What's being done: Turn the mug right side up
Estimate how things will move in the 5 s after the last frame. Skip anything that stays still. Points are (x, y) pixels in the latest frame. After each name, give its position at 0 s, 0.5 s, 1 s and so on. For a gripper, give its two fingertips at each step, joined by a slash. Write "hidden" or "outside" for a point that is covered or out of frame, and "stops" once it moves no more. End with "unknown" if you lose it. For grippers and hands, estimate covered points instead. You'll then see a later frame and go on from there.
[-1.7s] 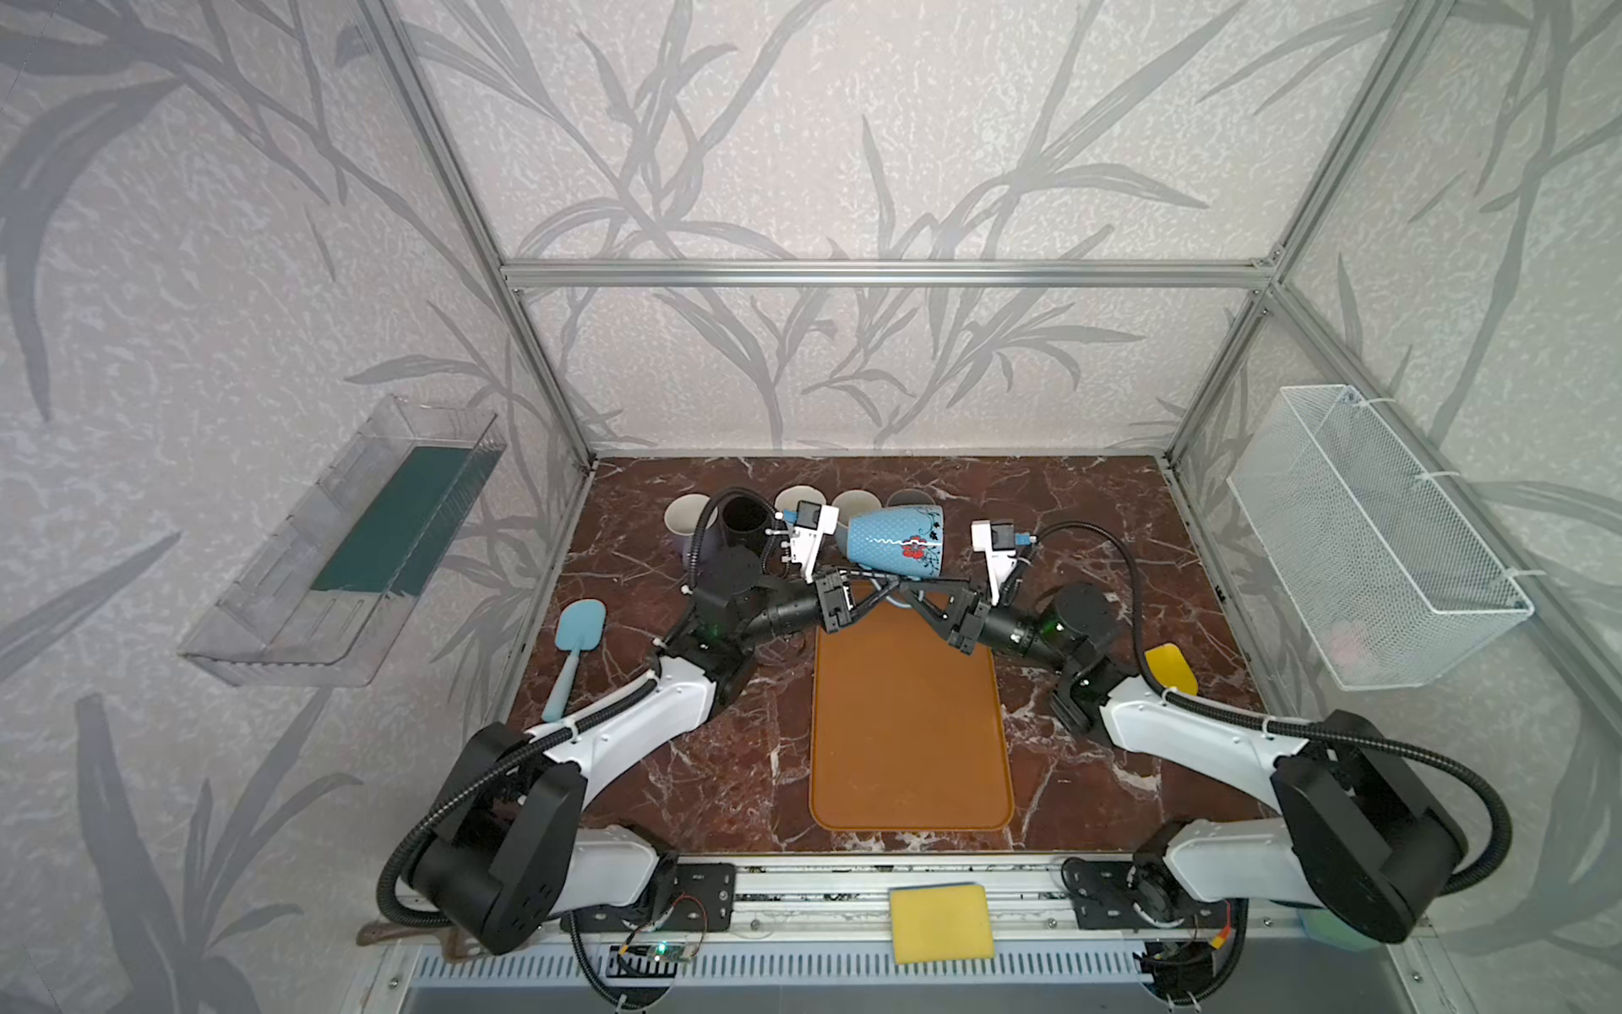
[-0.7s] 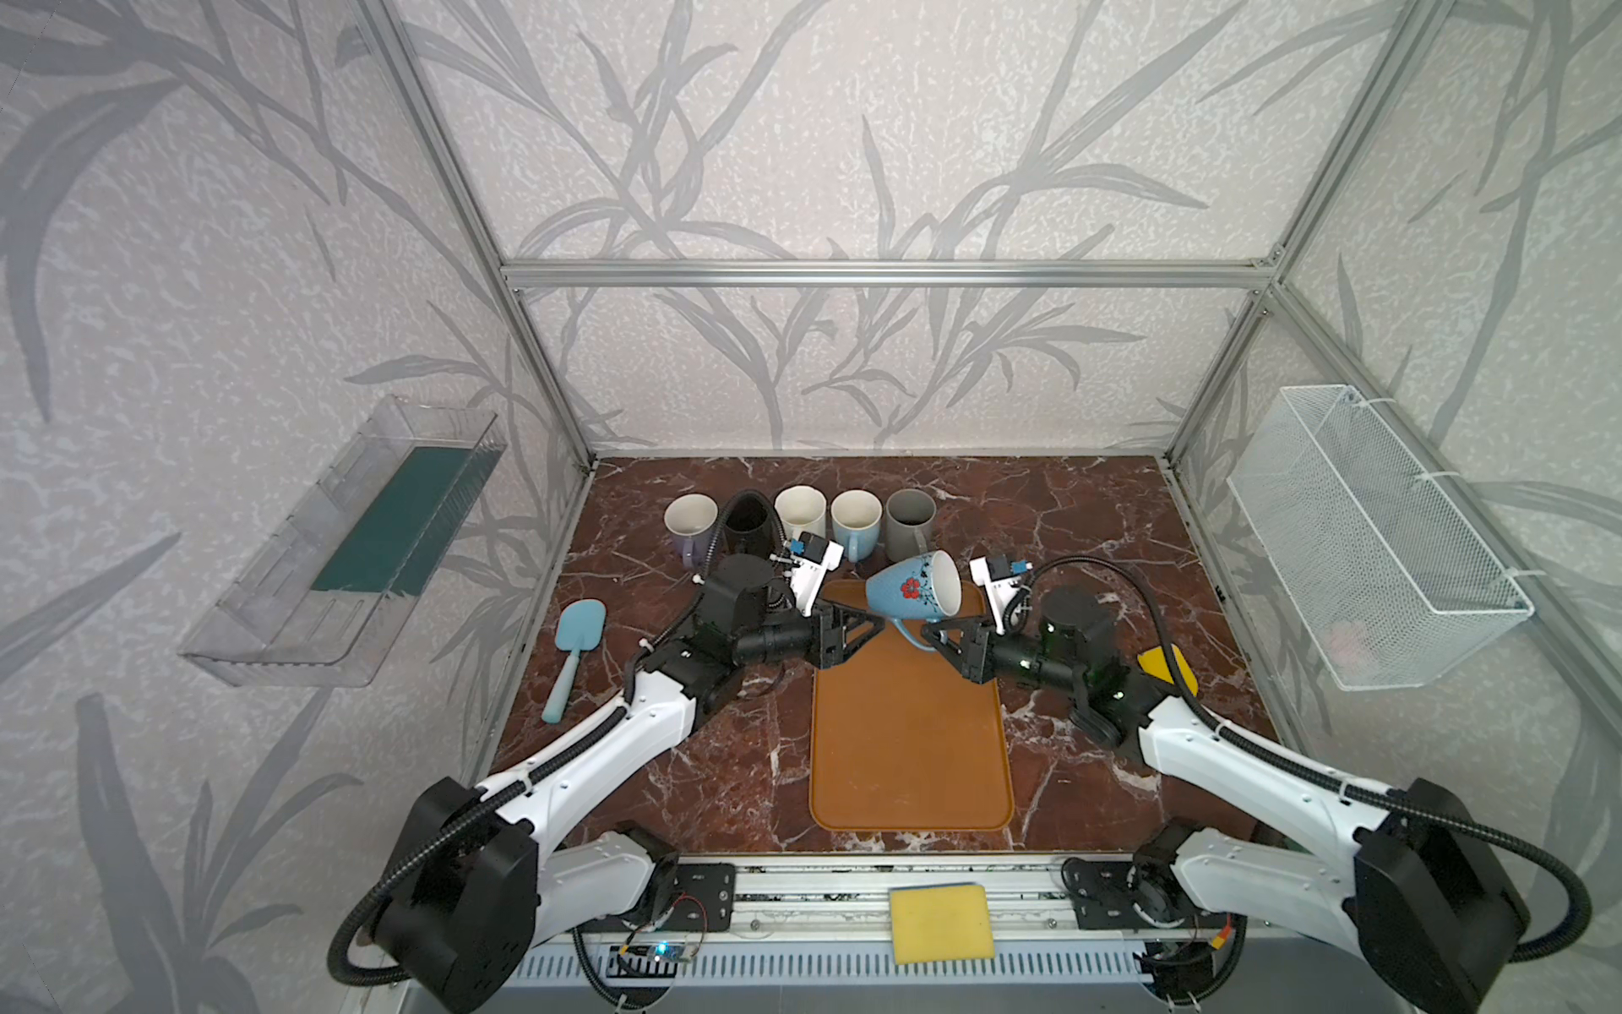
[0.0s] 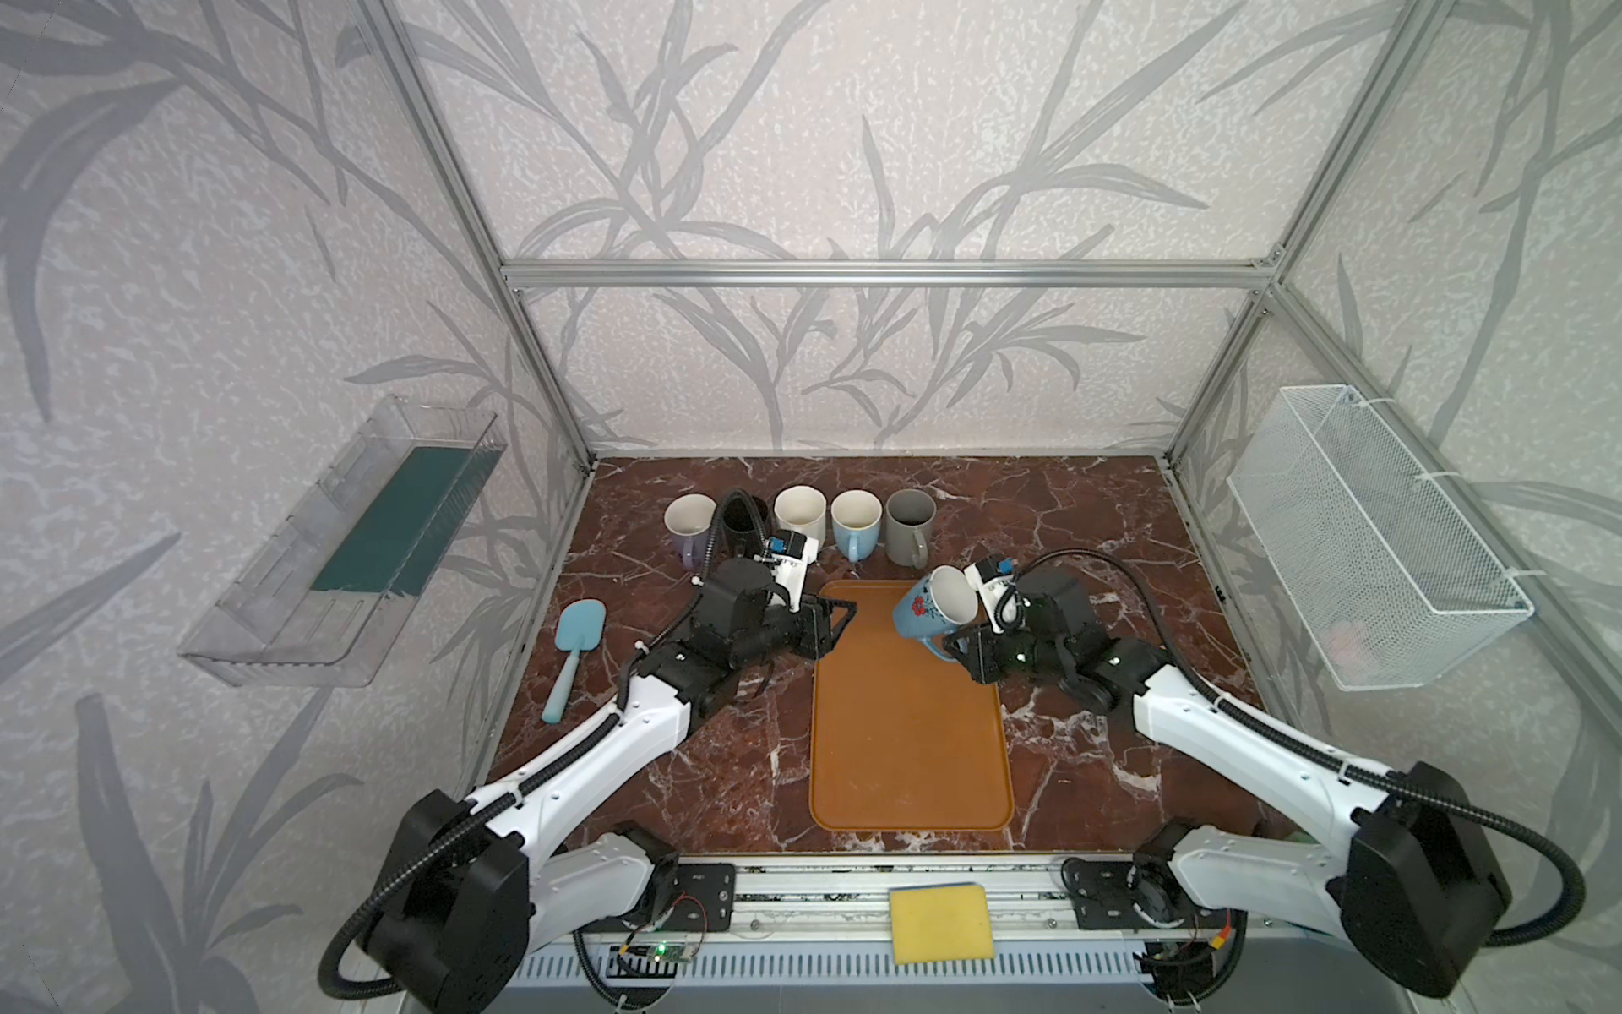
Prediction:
blue floral mug: (935, 603) (972, 580) (989, 555) (981, 538) (976, 533) stops
robot's left gripper: (833, 603)/(856, 609) (818, 595)/(842, 600) (813, 598)/(838, 603) (811, 604)/(835, 610) (806, 603)/(830, 609) (801, 607)/(826, 613) stops
robot's right gripper: (944, 642)/(952, 640) (984, 617)/(993, 616) (997, 588)/(1007, 587) (986, 561)/(996, 560) (984, 558)/(994, 557) stops

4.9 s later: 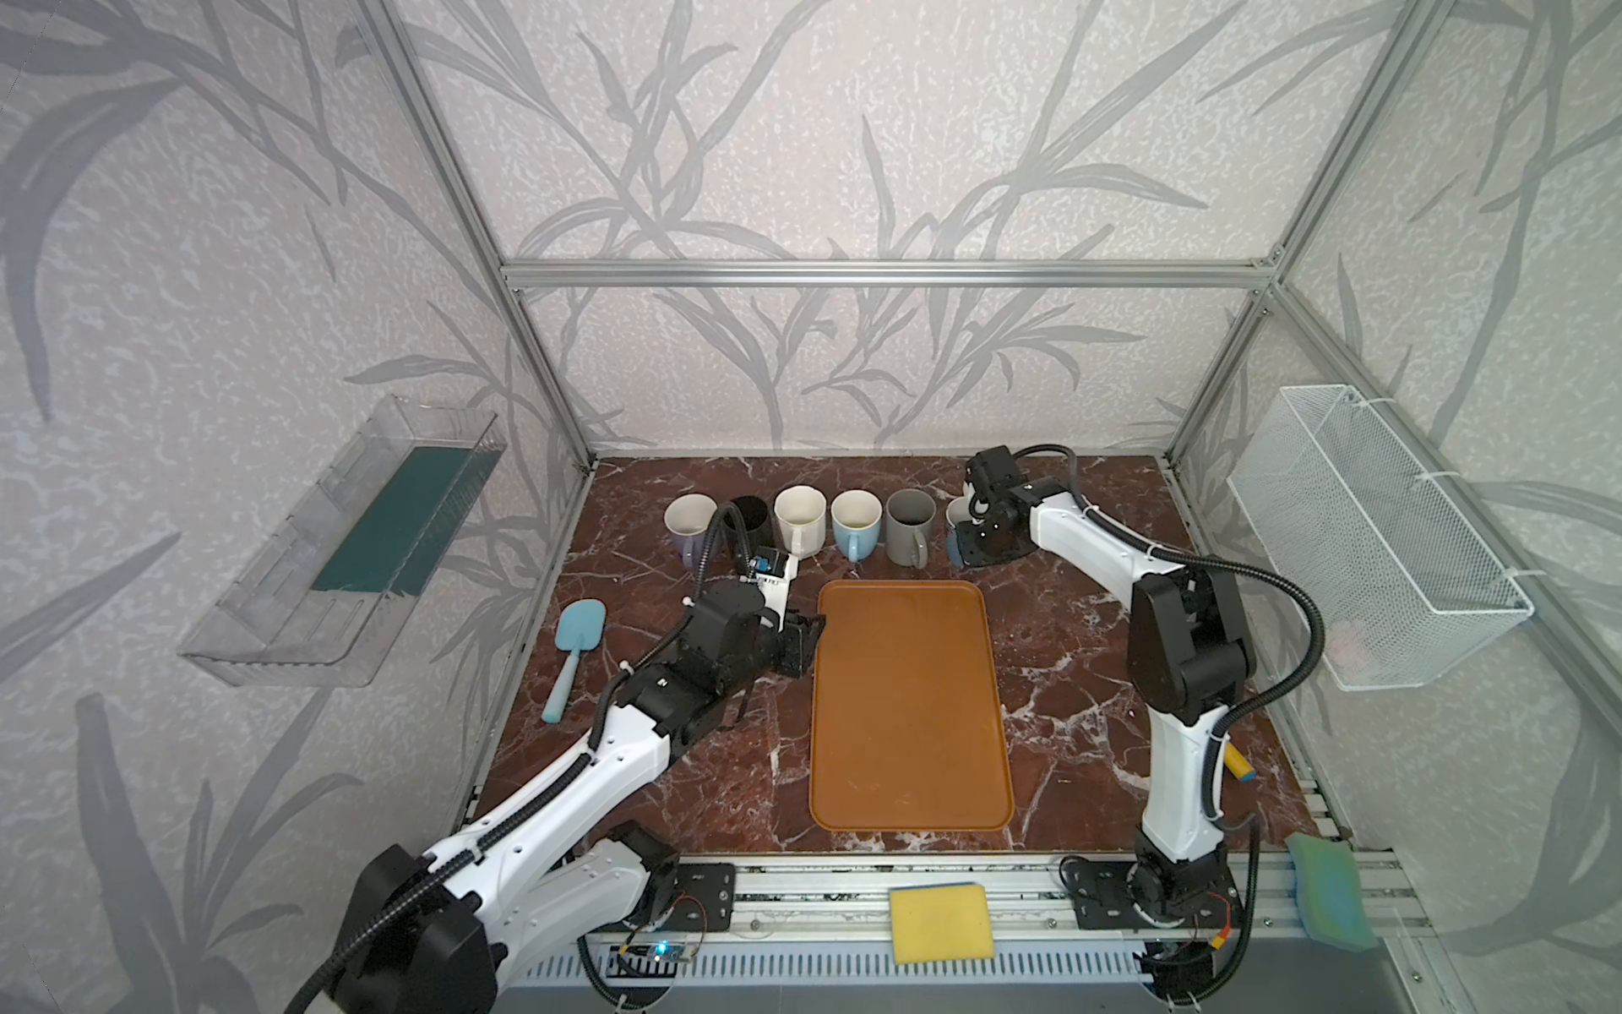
robot's left gripper: (799, 615)/(824, 621) (799, 615)/(824, 621) (799, 615)/(824, 622) (798, 616)/(824, 622) (782, 607)/(816, 614) (778, 584)/(820, 593) (777, 560)/(825, 572) (765, 545)/(831, 564) (740, 538)/(809, 555) (695, 525)/(767, 531) (614, 566)/(684, 550)
robot's right gripper: (973, 554)/(983, 552) (967, 554)/(984, 552) (962, 554)/(982, 552) (960, 554)/(978, 552) (972, 541)/(992, 539) (992, 535)/(1017, 532) (1003, 523)/(1040, 520) (1003, 518)/(1065, 515) (1003, 514)/(1064, 512) (1024, 523)/(1088, 520) (1051, 540)/(1116, 542)

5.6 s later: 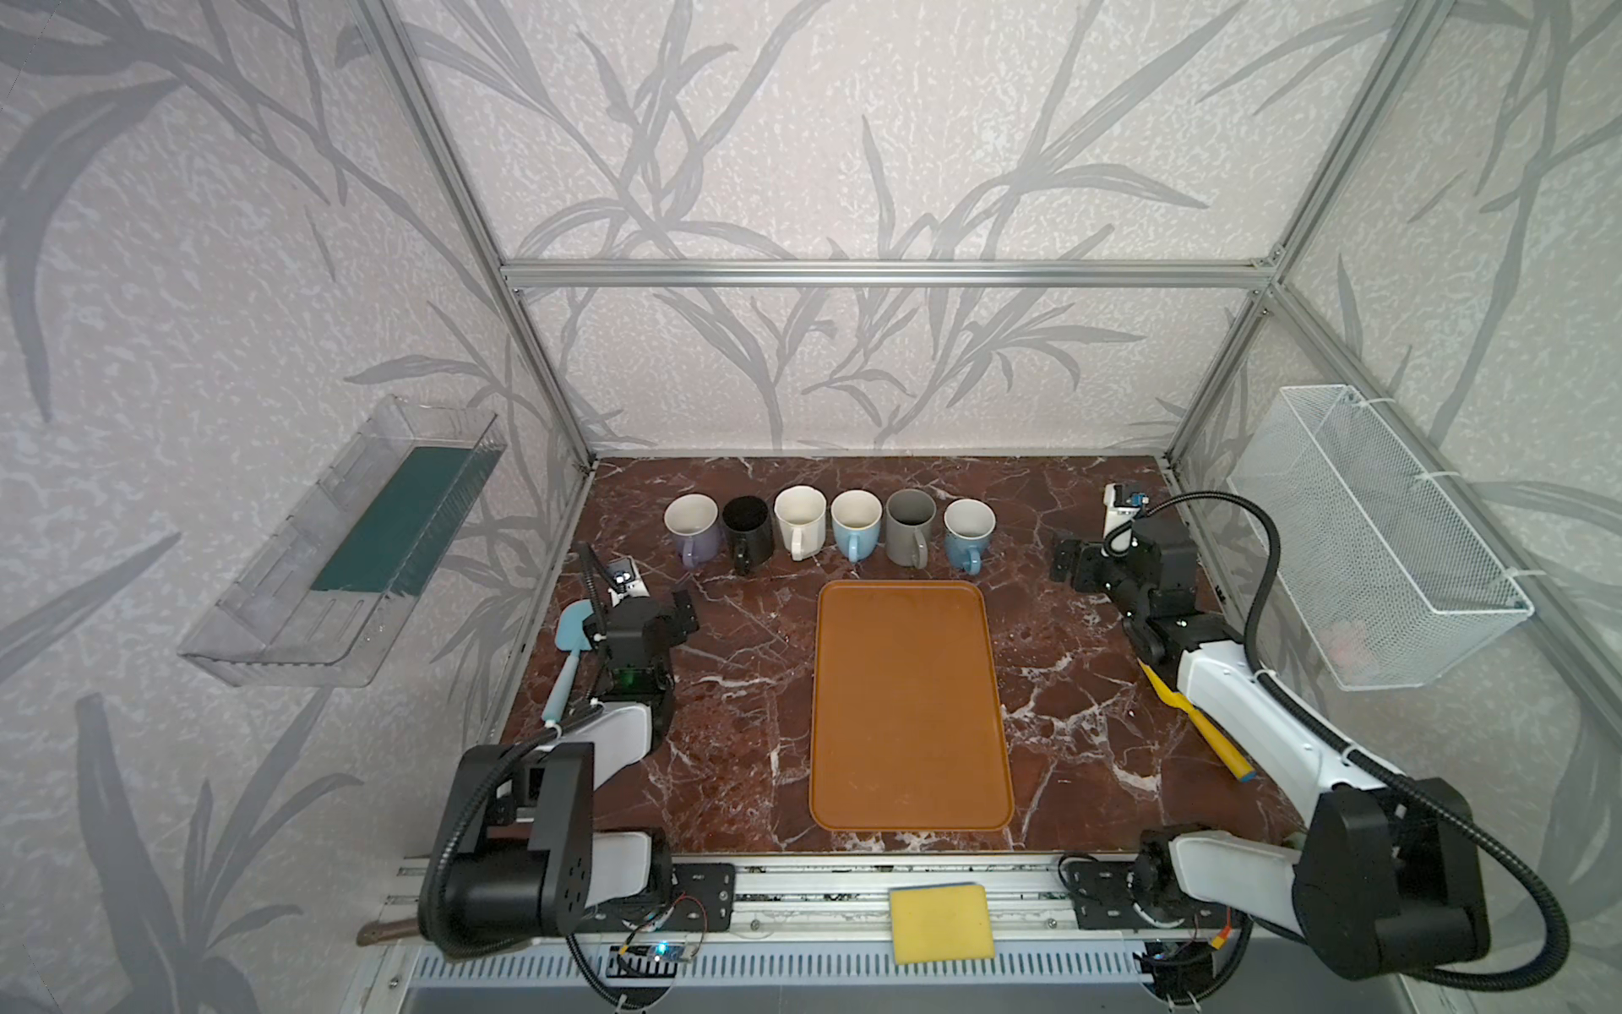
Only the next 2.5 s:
robot's right gripper: (1056, 535)/(1121, 538) (1058, 543)/(1124, 544) (1064, 577)/(1128, 575) (1056, 592)/(1117, 590) (1047, 599)/(1106, 596) (1043, 596)/(1102, 591)

